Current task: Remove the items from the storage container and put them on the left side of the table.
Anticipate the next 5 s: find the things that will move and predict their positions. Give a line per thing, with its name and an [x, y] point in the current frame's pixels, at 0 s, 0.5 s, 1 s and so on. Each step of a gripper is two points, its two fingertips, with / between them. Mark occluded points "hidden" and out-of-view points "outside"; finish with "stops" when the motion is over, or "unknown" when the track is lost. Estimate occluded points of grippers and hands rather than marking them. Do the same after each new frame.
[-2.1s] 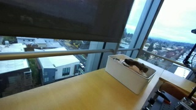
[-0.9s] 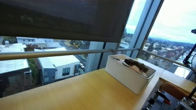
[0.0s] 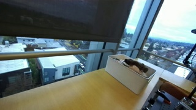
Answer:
brown plush animal: [136, 65] [136, 65] [136, 65] [136, 65] [136, 65] [136, 64] [135, 61] [134, 56] [127, 43] [113, 37] [112, 41]
peach garment: [134, 69] [134, 69] [134, 69] [134, 69] [134, 69] [134, 69] [134, 68] [133, 66] [125, 62] [108, 64] [103, 69]
small white sock: [125, 63] [125, 63] [125, 63] [125, 63] [125, 63] [125, 63] [125, 63] [124, 63] [119, 67] [111, 80] [111, 80]
gripper: outside [171, 32]/[171, 32] [150, 36]/[147, 37] [144, 47]/[140, 47] [140, 56]/[136, 57] [138, 63]/[135, 65] [136, 67]/[134, 68] [134, 57]/[133, 57] [128, 43]/[128, 44] [112, 38]/[112, 39] [100, 39]/[99, 40]

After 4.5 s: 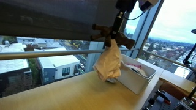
brown plush animal: [113, 36] [112, 40] [111, 44] [110, 48] [110, 59] [114, 95] stops
peach garment: [109, 64] [104, 69] [98, 74] [94, 79] [96, 85] [92, 97] stops
gripper: [113, 38]/[113, 39] [100, 39]/[100, 40] [101, 44]/[100, 45] [110, 49]/[109, 50] [112, 52]/[111, 55] [119, 44]/[118, 48] [129, 48]/[126, 52] [135, 54]/[132, 58] [136, 64]/[132, 68] [134, 74]/[130, 78] [135, 76]/[133, 78]

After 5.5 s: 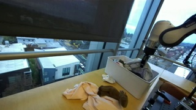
cream towel: [140, 67] [133, 45] [126, 24] [116, 7] hidden hidden hidden [28, 2] [33, 13] [39, 26] [60, 29]
purple checkered garment: [138, 72] [133, 59] [128, 45] [123, 35] [106, 40] [90, 47] [80, 53] [71, 58] [70, 62] [69, 65] [74, 70]
navy garment: [134, 75] [133, 72] [131, 70] stops
gripper: [142, 67]/[141, 67] [144, 42]/[143, 43] [138, 14]/[138, 14] outside outside outside outside outside outside outside outside

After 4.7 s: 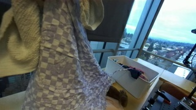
cream towel: [41, 32] [76, 26] [81, 37] [85, 50] [87, 70] [88, 80] stops
purple checkered garment: [67, 67] [80, 73] [82, 79] [84, 85] [80, 91] [78, 94] stops
gripper: outside [92, 8]/[92, 9] [99, 25]/[98, 26] [97, 37]/[96, 38] [100, 39]/[97, 41] [108, 35]/[100, 36] [116, 36]/[108, 35] [123, 37]/[116, 36] [130, 39]/[123, 38] [133, 40]/[126, 39] [132, 44]/[125, 43]

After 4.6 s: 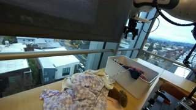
navy garment: [130, 71] [130, 71] [130, 71] [131, 72] [131, 72] [132, 72] [131, 72] [129, 69] [120, 59] [115, 52] [102, 54]
pink garment: [137, 73] [137, 73] [137, 73] [137, 73] [138, 73] [138, 74] [137, 73] [134, 71] [126, 61] [120, 51] [106, 60]
red plush radish with green leaves: [121, 65] [121, 65] [121, 65] hidden hidden hidden hidden hidden hidden [111, 57] [111, 58]
gripper: [133, 40]/[126, 39] [131, 47]/[125, 46] [127, 60]/[121, 61] [126, 68]/[119, 69] [126, 72]/[120, 73] [126, 74]/[122, 74] [125, 74]/[124, 74] [122, 68]/[121, 68] [119, 49]/[119, 49] [116, 33]/[115, 33] [107, 29]/[106, 29]

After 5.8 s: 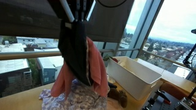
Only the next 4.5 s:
navy garment: [80, 59] [66, 85] [79, 77] [87, 80] [87, 84] stops
pink garment: [84, 73] [74, 97] [76, 91] [88, 86] [89, 90] stops
gripper: [78, 37]/[75, 38] [59, 76]/[54, 79] [79, 53]/[76, 54] [96, 58]/[94, 59] [110, 59]/[103, 61] [121, 54]/[113, 56] [127, 57]/[120, 58] [125, 63]/[118, 64] [127, 67]/[120, 68] [126, 68]/[120, 69]

